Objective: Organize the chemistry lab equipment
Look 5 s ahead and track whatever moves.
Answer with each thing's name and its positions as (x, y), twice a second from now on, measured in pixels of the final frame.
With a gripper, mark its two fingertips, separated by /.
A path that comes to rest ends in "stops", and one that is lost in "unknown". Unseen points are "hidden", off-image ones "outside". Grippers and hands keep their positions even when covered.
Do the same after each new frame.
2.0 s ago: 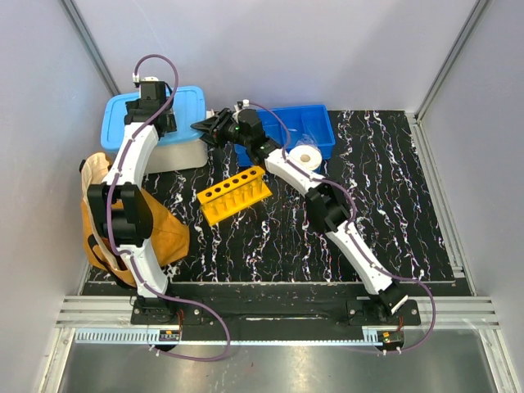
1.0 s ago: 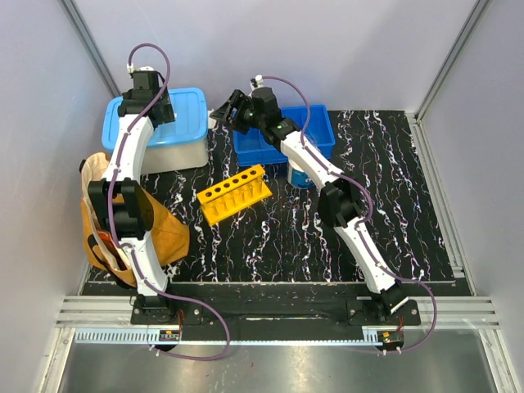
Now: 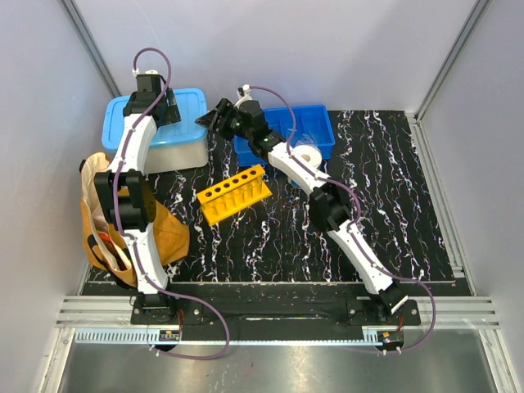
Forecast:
white storage box with light blue lid: (156, 131) (156, 131) (156, 130) (158, 132) (164, 135) stops
robot's left gripper: (154, 124)/(174, 119) (154, 124)/(174, 119) (155, 124)/(175, 119) (158, 125)/(178, 120) (163, 128)/(182, 122) (165, 129)/(184, 124) (164, 129)/(183, 124) (155, 133)/(174, 127) stops
robot's right gripper: (197, 123)/(208, 129) (197, 125)/(207, 133) (200, 131)/(202, 134) (202, 133)/(205, 136) (207, 140)/(210, 143) (209, 139)/(217, 146) (209, 110)/(225, 120) (211, 120)/(230, 128) (210, 129)/(228, 138) (204, 131)/(220, 141) (207, 129)/(217, 133)

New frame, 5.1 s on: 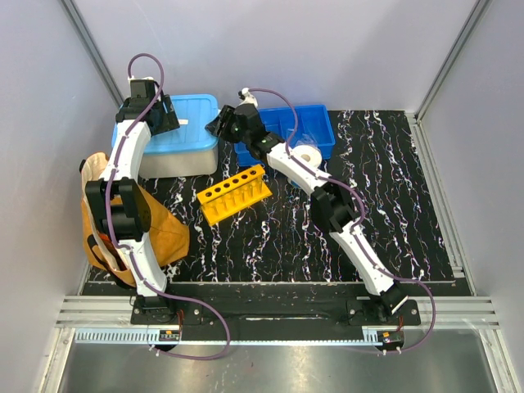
white storage box with light blue lid: (165, 136) (165, 136) (168, 137) (176, 136) (178, 136) (179, 136) (179, 136) (179, 138) (180, 137) (182, 135) (184, 134)
robot's left gripper: (154, 133)/(174, 127) (155, 132)/(174, 126) (145, 121)/(167, 115) (104, 131)/(126, 120) (107, 135)/(128, 123) (110, 139)/(129, 125) (114, 143)/(133, 128) (119, 147)/(136, 131) (127, 143)/(136, 130) (128, 138)/(135, 129) (129, 131)/(137, 126)
robot's right gripper: (207, 129)/(218, 133) (208, 130)/(219, 131) (211, 130)/(222, 132) (219, 126)/(229, 127) (222, 125)/(232, 126) (222, 125)/(232, 126) (221, 124)/(230, 126) (221, 123)/(230, 125) (223, 121)/(231, 124) (224, 120)/(232, 122) (226, 118)/(234, 121)

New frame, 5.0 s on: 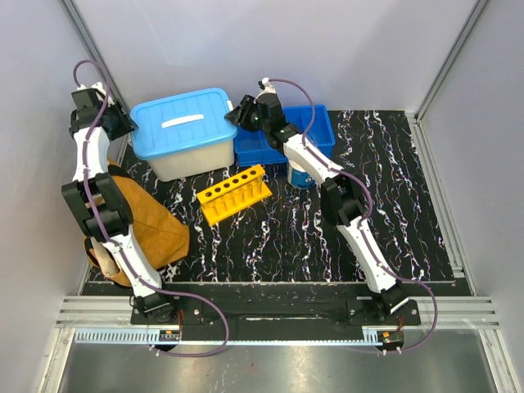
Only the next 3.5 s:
white storage box with light blue lid: (184, 133) (184, 133) (182, 132) (178, 132) (172, 133) stops
robot's left gripper: (129, 131)/(137, 126) (131, 128)/(138, 126) (128, 127)/(136, 125) (125, 126)/(130, 124) (118, 126)/(132, 123) (121, 123)/(142, 117) (134, 106)/(160, 98) (195, 132)/(219, 132)
robot's right gripper: (226, 118)/(234, 121) (226, 118)/(234, 121) (224, 116)/(231, 120) (219, 116)/(226, 120) (214, 118)/(221, 123) (209, 122)/(220, 128) (224, 110)/(243, 116) (271, 140)/(295, 140)

